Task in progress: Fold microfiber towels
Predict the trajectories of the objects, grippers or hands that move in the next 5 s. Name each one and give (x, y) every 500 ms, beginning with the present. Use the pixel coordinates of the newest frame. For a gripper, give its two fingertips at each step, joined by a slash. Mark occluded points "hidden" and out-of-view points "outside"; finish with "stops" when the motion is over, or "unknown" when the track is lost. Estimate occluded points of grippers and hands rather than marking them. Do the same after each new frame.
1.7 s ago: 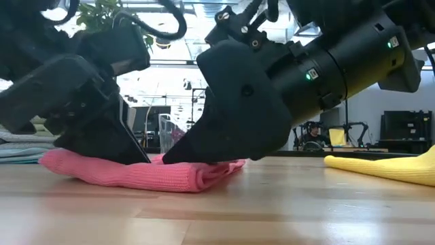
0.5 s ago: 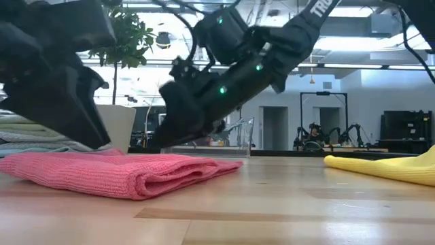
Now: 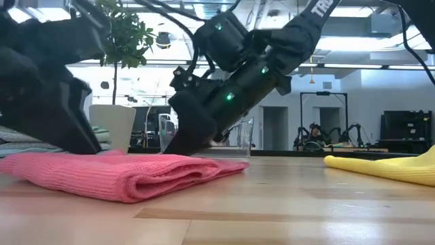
pink microfiber towel: (121, 174) (116, 161) (114, 156) (113, 154) (112, 146) (112, 144) (111, 144) (109, 150) (108, 157) (107, 162) (106, 164)
robot's left gripper: (98, 151)/(92, 156) (96, 149)/(91, 152) (79, 142)/(71, 144) outside outside (4, 169)/(1, 169) (23, 162)/(20, 162) (39, 154)/(37, 153) (48, 156)/(46, 156) outside (98, 24)/(98, 22)
robot's right gripper: (161, 162)/(162, 162) (130, 110)/(131, 111) (115, 95)/(117, 96) (114, 93)/(115, 94) (104, 79)/(106, 81) (90, 69)/(93, 71) (70, 82)/(75, 86) (47, 71)/(61, 82) (2, 15)/(49, 57) (102, 91)/(118, 102) (114, 167)/(127, 169)

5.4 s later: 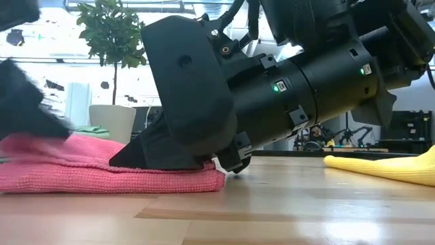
pink microfiber towel: (105, 167) (105, 169) (108, 170) (111, 170) (113, 170) (112, 171) (109, 172) (109, 174) (109, 172) (109, 171) (125, 170)
robot's left gripper: (72, 136)/(70, 135) (49, 180)/(48, 180) (59, 172)/(58, 172) (67, 57)/(65, 54) (97, 166)/(97, 166) (90, 173)/(90, 173) (95, 108)/(94, 106) (54, 190)/(53, 189) (63, 119)/(63, 119) (34, 70)/(37, 55) outside/(46, 143)
robot's right gripper: (115, 169)/(128, 172) (119, 166)/(131, 167) (97, 122)/(109, 125) (96, 171)/(109, 171) (98, 175)/(111, 175) (83, 120)/(98, 124) (95, 186)/(110, 184) (98, 189)/(112, 187) (105, 93)/(118, 97) (193, 67)/(205, 82) (216, 84)/(227, 97)

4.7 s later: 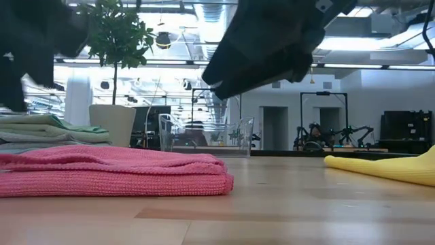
pink microfiber towel: (109, 171) (136, 170) (148, 171) (182, 174) (185, 177) (129, 170) (60, 139) (24, 111) (41, 103) (64, 105) (79, 92)
robot's left gripper: (20, 114)/(41, 90) (63, 162)/(110, 130) (45, 184)/(105, 148) (76, 224)/(137, 177) (122, 211)/(126, 208) (79, 177)/(80, 177) (21, 89)/(21, 89) (12, 56)/(12, 56) (38, 73)/(38, 73) (75, 74)/(75, 74) (69, 56)/(69, 56)
robot's right gripper: (205, 79)/(218, 95) (227, 89)/(236, 98) (238, 87)/(244, 95) (237, 84)/(244, 92) (248, 75)/(253, 84) (275, 51)/(276, 56) (276, 57)/(276, 61) (266, 62)/(268, 65) (266, 61)/(268, 65) (266, 70)/(268, 72) (261, 75)/(264, 76)

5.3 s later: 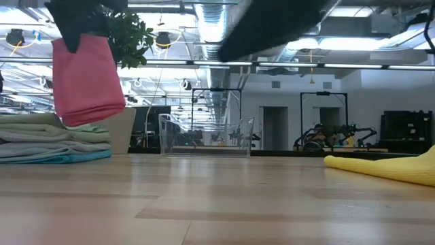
pink microfiber towel: (86, 81) (82, 79) (80, 78) (81, 78) (82, 77) (77, 65) (61, 43) (19, 47) (38, 74) (63, 98) (74, 109)
robot's left gripper: (72, 52)/(72, 52) (66, 48)/(66, 48) (68, 48)/(68, 48) (68, 48)/(68, 48) (72, 49)/(72, 49) (77, 48)/(77, 48) (50, 5)/(49, 4) outside (54, 13)/(51, 9) (59, 16)/(58, 13) (63, 18)/(62, 15)
robot's right gripper: (220, 60)/(223, 62) (138, 20)/(146, 33) (108, 17)/(120, 29) (91, 32)/(104, 44) (93, 36)/(100, 43) (94, 32)/(95, 33) outside outside (73, 56)/(74, 57) (88, 75)/(89, 76) (98, 89)/(100, 90)

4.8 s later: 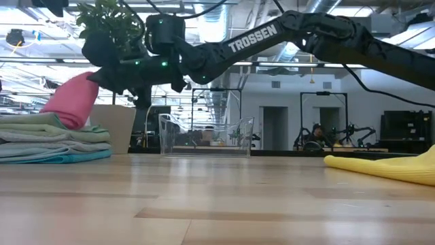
pink microfiber towel: (69, 103) (82, 118) (84, 121) (84, 121) (84, 122) (86, 123) stops
clear plastic bin: (206, 136) (206, 136) (206, 136) (206, 136) (206, 136) (208, 136) (211, 136) (213, 136) stops
robot's left gripper: (59, 16)/(58, 13) (69, 23)/(69, 20) (31, 81)/(33, 82) (44, 93)/(59, 91) (54, 101)/(72, 103) (55, 113)/(74, 116) (59, 102)/(75, 105) (65, 50)/(79, 47) (62, 34)/(73, 25) (64, 33)/(75, 24) (67, 37)/(79, 30)
robot's right gripper: (91, 78)/(92, 78) (93, 98)/(103, 104) (90, 106)/(107, 116) (90, 106)/(106, 116) (89, 108)/(105, 118) (92, 112)/(108, 121) (90, 110)/(105, 119) (108, 92)/(124, 95) (59, 78)/(77, 74) (54, 105)/(74, 100) (51, 72)/(73, 73)

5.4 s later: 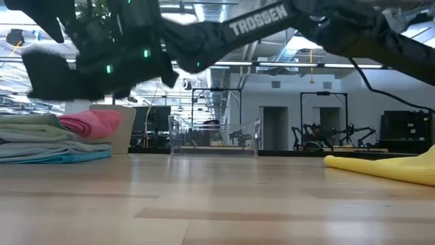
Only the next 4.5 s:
pink microfiber towel: (87, 123) (87, 127) (106, 128) (124, 127) (131, 125) (131, 125) (131, 125) (130, 125) (127, 123) (108, 95)
stack of folded towels: (48, 140) (48, 140) (57, 141) (66, 142) (70, 142) stops
robot's left gripper: (62, 42)/(74, 35) (65, 41)/(77, 35) (59, 47)/(70, 44) (72, 23)/(82, 13) (72, 23)/(81, 12) (74, 18)/(83, 6) (81, 13)/outside stops
robot's right gripper: (28, 93)/(52, 94) (65, 148)/(67, 147) (76, 173)/(78, 173) (94, 183)/(100, 181) (104, 45)/(121, 52) (207, 116)/(215, 112) (177, 106)/(190, 118) (158, 117)/(171, 133) (134, 114)/(146, 132) (129, 89)/(130, 91)

